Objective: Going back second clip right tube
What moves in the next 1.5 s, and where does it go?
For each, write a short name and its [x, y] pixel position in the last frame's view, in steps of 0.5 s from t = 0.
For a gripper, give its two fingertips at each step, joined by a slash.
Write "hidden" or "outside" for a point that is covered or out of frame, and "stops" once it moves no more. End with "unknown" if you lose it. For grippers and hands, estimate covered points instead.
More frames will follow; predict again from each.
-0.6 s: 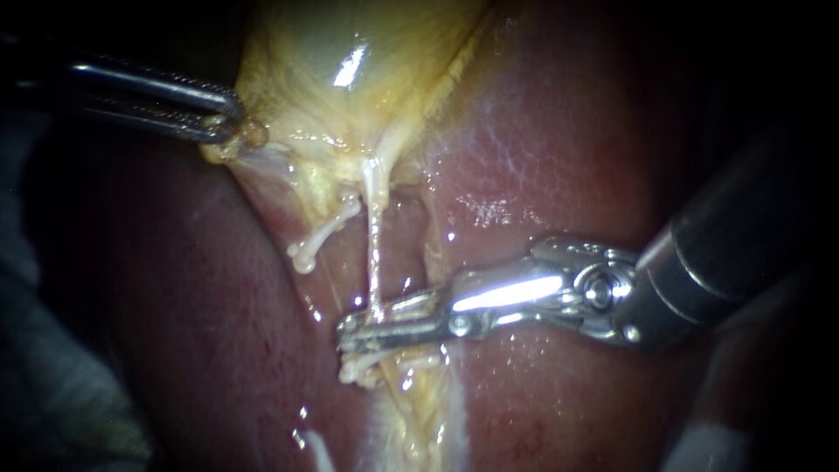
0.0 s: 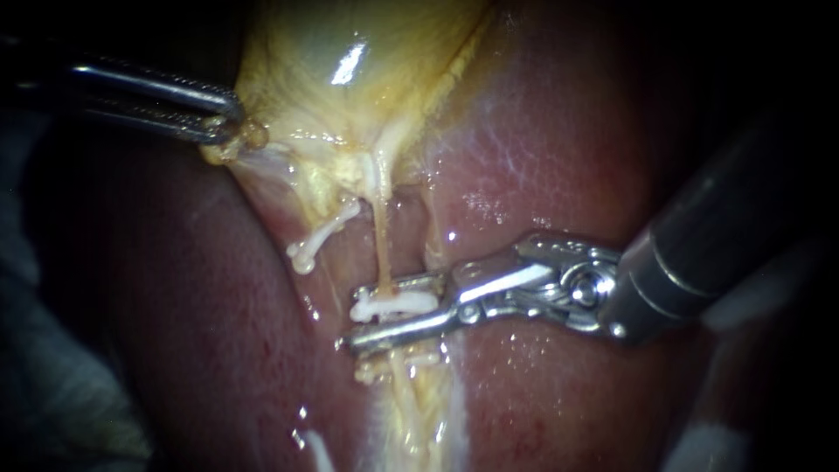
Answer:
white surgical clip: [393, 307] [405, 308] [408, 308] [422, 312]
yellow-green gallbladder: [357, 81] [357, 81] [358, 81] [378, 88]
left gripper: [241, 109]/[228, 134] [240, 109]/[227, 135] [243, 111]/[230, 136] [283, 132]/[270, 158]
right gripper: [357, 294]/[343, 345] [399, 279]/[396, 342] [474, 259]/[475, 337] [509, 240]/[510, 322]

